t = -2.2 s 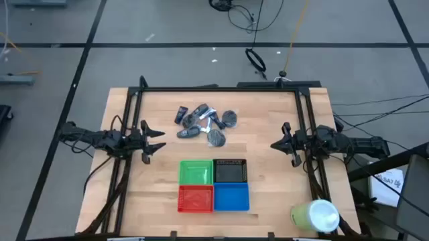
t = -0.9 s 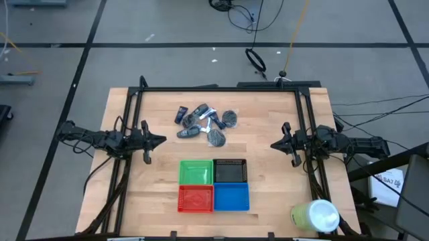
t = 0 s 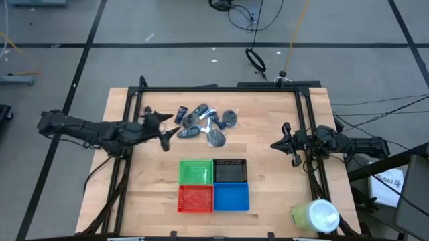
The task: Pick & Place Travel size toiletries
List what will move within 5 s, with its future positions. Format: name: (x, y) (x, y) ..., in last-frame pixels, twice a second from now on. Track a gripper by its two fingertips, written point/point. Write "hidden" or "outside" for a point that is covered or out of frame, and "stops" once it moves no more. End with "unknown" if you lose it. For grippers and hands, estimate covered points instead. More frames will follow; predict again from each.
wrapped steel scrubber: (190, 120) hidden hidden hidden hidden hidden hidden hidden hidden (191, 121) (191, 138)
robot's left gripper: (176, 115)/(182, 126) (191, 110)/(198, 119) (190, 115)/(196, 122) (186, 116)/(193, 124) (183, 116)/(191, 123) (184, 119)/(190, 124) (187, 122)/(188, 123) (187, 122)/(188, 123) (189, 119)/(189, 120) (189, 122)/(189, 122) (190, 137)/(190, 138)

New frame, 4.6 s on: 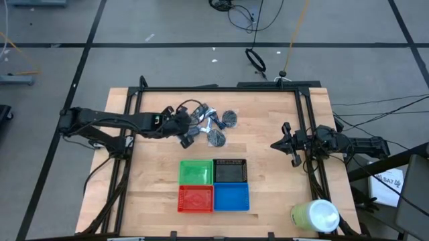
wrapped steel scrubber: (191, 121) (192, 142) (205, 158) (220, 170) (224, 168) stops
robot's left gripper: (189, 125)/(189, 125) (192, 142)/(192, 143) (204, 158)/(204, 158) (217, 168)/(216, 168) (221, 165)/(221, 165) (222, 164)/(222, 167) (224, 161)/(223, 169) (213, 140)/(214, 151) (203, 143)/(205, 154) (189, 128)/(193, 137) (185, 125)/(188, 134)

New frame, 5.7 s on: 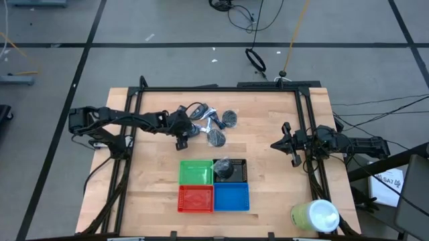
gray oval bottle: (188, 133) (189, 132) (190, 132) (188, 132) (191, 133) (194, 144) (193, 157) (195, 166) (196, 170) stops
robot's left gripper: (188, 129)/(190, 137) (189, 129)/(191, 137) (189, 133)/(192, 141) (187, 131)/(190, 138) (192, 132)/(194, 139) (194, 144)/(195, 152) (193, 154)/(194, 163) (195, 162)/(196, 172) (196, 167)/(196, 176) stops

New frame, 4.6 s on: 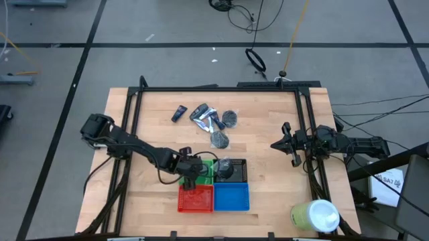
robot's left gripper: (196, 166)/(198, 174) (196, 166)/(198, 175) (196, 166)/(198, 175) (196, 165)/(198, 176) (197, 164)/(198, 175) (200, 163)/(200, 172) (191, 147)/(192, 153) (176, 121)/(177, 122) (173, 117)/(173, 117) (174, 112)/(180, 115) (170, 111)/(180, 117)

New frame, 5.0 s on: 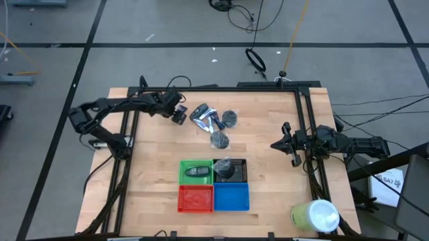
dark blue tube: (179, 113) (179, 113) (179, 113) (180, 113) (182, 112) (180, 129) (177, 152) (173, 175) (171, 188) (190, 197) (193, 197)
robot's left gripper: (171, 111)/(180, 117) (172, 113)/(181, 119) (173, 117)/(178, 121) (174, 118)/(177, 120) (178, 115)/(181, 118) (183, 127)/(184, 130) (181, 156)/(180, 160) (176, 175)/(174, 180) (175, 187)/(173, 192) (191, 196)/(190, 201) (196, 195)/(195, 199)

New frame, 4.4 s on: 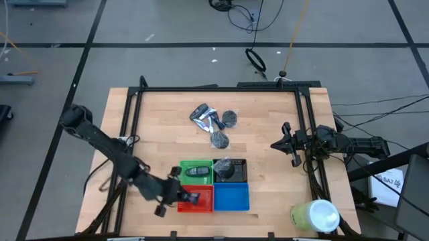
robot's left gripper: (189, 196)/(187, 201) (196, 195)/(195, 200) (194, 194)/(194, 199) (194, 194)/(194, 199) (194, 194)/(194, 199) (194, 195)/(193, 201) (194, 193)/(194, 202) (197, 191)/(195, 199) (189, 180)/(188, 185) (181, 156)/(181, 161) (178, 127)/(179, 131)

